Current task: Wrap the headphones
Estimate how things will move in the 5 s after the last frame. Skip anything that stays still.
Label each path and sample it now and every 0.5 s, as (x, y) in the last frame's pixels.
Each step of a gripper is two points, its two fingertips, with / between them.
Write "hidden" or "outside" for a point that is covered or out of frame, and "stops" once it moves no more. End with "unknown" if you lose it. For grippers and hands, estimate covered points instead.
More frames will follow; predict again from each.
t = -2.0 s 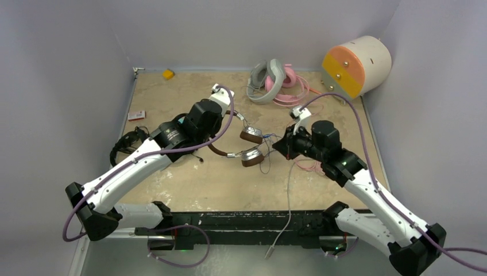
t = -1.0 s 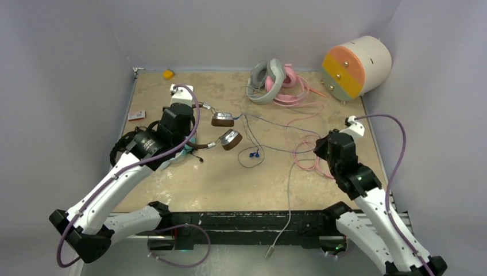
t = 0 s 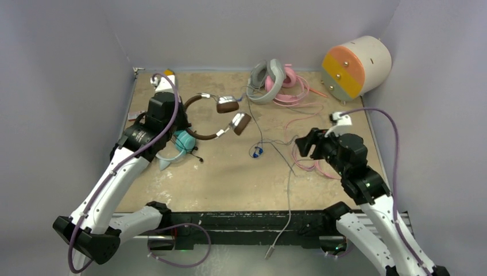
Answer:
brown headphones with blue cable: (218, 116) (233, 144) (235, 156) (235, 159) (235, 159) (233, 157) (226, 136) (224, 118) (231, 110) (245, 120) (253, 105)
robot's left gripper: (184, 115)/(185, 115) (205, 144)/(206, 144) (206, 160)/(214, 157) (200, 173)/(216, 166) (204, 173)/(212, 169) (207, 166)/(208, 165) (189, 130)/(190, 129) (192, 114)/(193, 114) (200, 103)/(202, 102) (223, 116)/(224, 116) (234, 107)/(234, 107)
robot's right gripper: (296, 139)/(311, 138) (274, 148)/(287, 141) (269, 157)/(280, 151) (268, 158)/(279, 152) (268, 157)/(278, 151) (271, 157)/(281, 150) (274, 152)/(286, 145) (267, 147)/(279, 137) (257, 135)/(263, 125) (250, 130)/(250, 128) (233, 152)/(234, 149)

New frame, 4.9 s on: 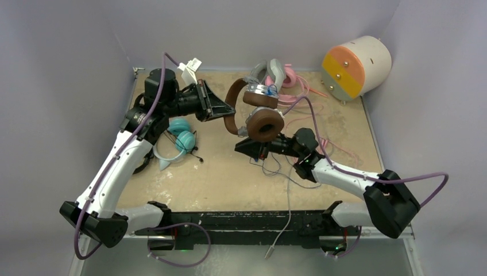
brown headphones with blue cable: (255, 109) (242, 81) (226, 85) (220, 107) (227, 139) (229, 149) (231, 159) (229, 164) (227, 166) (232, 160) (239, 150)
robot's left gripper: (234, 110)/(235, 110) (218, 89)/(219, 88) (189, 89)/(190, 88) (195, 114)/(196, 113) (208, 137)/(209, 137) (216, 148)/(217, 148) (216, 149)/(217, 150) (203, 147)/(205, 148) (208, 151)/(209, 152) (215, 152)/(216, 153) (218, 129)/(219, 129)
robot's right gripper: (234, 148)/(235, 146) (229, 166)/(229, 164) (228, 173)/(228, 173) (222, 157)/(223, 156) (241, 146)/(241, 146) (258, 134)/(258, 134) (268, 140)/(269, 139) (267, 128)/(268, 127) (265, 127)/(266, 127) (267, 149)/(267, 149) (259, 147)/(265, 143)

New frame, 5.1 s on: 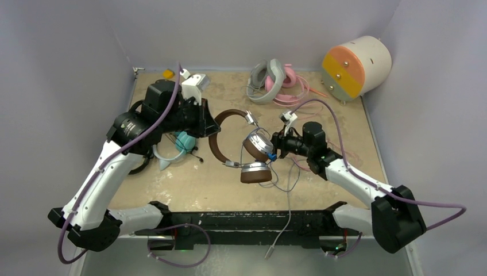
brown headphones with blue cable: (241, 146) (250, 133) (236, 94) (219, 97) (212, 116) (224, 146) (232, 164) (242, 170) (244, 148) (243, 117) (222, 95)
robot's left gripper: (219, 128)/(220, 128) (225, 117)/(226, 117) (206, 98)/(207, 98) (191, 107)/(192, 106) (177, 121)/(178, 121) (199, 136)/(200, 136) (209, 151)/(210, 151) (222, 155)/(223, 155) (221, 137)/(222, 137) (216, 112)/(217, 112) (192, 101)/(193, 101)
robot's right gripper: (258, 150)/(266, 144) (246, 161)/(253, 154) (239, 175)/(239, 174) (232, 174)/(232, 174) (242, 165)/(242, 165) (252, 142)/(252, 142) (264, 116)/(264, 116) (271, 124)/(271, 124) (268, 137)/(268, 137) (254, 152)/(254, 152) (244, 167)/(244, 167)

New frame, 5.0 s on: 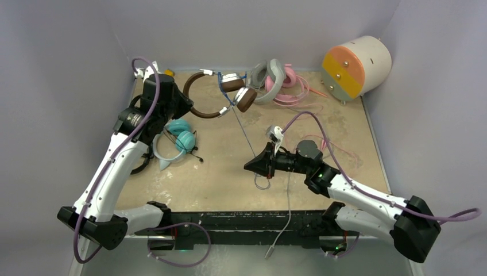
brown headphones with blue cable: (221, 94) (221, 119) (231, 145) (240, 155) (248, 156) (257, 147) (246, 118) (234, 88) (216, 94) (217, 130) (236, 156)
robot's left gripper: (190, 102)/(191, 101) (193, 120)/(194, 120) (203, 129)/(204, 130) (216, 142)/(217, 143) (224, 142)/(225, 143) (232, 131)/(233, 131) (225, 104)/(226, 104) (206, 78)/(207, 77) (183, 95)/(184, 94) (188, 115)/(190, 115) (216, 137)/(217, 138)
robot's right gripper: (244, 166)/(244, 166) (240, 148)/(240, 148) (248, 139)/(248, 139) (261, 134)/(261, 134) (266, 141)/(267, 140) (255, 142)/(262, 138) (253, 149)/(257, 146) (239, 169)/(239, 169) (236, 161)/(236, 161) (243, 148)/(243, 148) (264, 126)/(264, 126)

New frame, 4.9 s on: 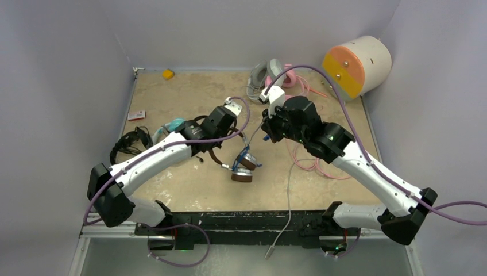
brown headphones with blue cable: (234, 156) (244, 161) (248, 150) (251, 134) (244, 114) (228, 114) (224, 134) (231, 154) (235, 159) (231, 151) (221, 139)
robot's left gripper: (213, 134)/(215, 135) (223, 145)/(224, 146) (223, 134)/(224, 134) (225, 123)/(226, 123) (216, 111)/(217, 111) (198, 124)/(200, 124) (192, 132)/(193, 132) (207, 141)/(208, 141) (216, 149)/(217, 149) (207, 153)/(208, 153) (203, 153)/(204, 152)
robot's right gripper: (262, 126)/(262, 126) (270, 134)/(270, 134) (258, 145)/(258, 145) (248, 149)/(249, 147) (247, 162)/(247, 162) (239, 160)/(239, 160) (232, 148)/(232, 147) (247, 143)/(250, 141) (260, 143)/(265, 140) (266, 138)/(272, 135) (266, 137)/(271, 135)

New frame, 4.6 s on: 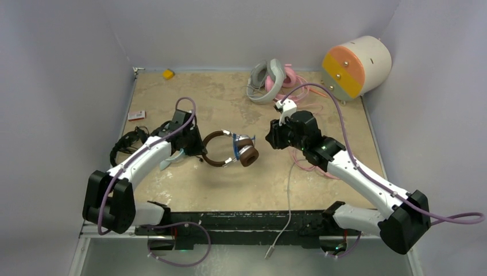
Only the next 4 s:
brown headphones with blue cable: (230, 149) (218, 136) (205, 123) (196, 114) stops
teal cat-ear headphones: (173, 143) (167, 139) (162, 136) (157, 133) stops
black headphones: (132, 149) (128, 151) (123, 152) stops
robot's left gripper: (206, 152)/(207, 152) (195, 152)/(196, 151) (177, 129)/(179, 127) (182, 124)/(194, 116) (176, 123)/(198, 118) (154, 127)/(177, 122) (152, 129)/(174, 123) (161, 130)/(182, 129) (161, 130)/(182, 129)
robot's right gripper: (266, 137)/(272, 134) (266, 138)/(271, 135) (268, 137)/(274, 135) (281, 135)/(288, 133) (288, 142)/(311, 137) (305, 137)/(327, 136) (314, 135)/(335, 137) (310, 133)/(331, 133) (310, 133)/(331, 133)

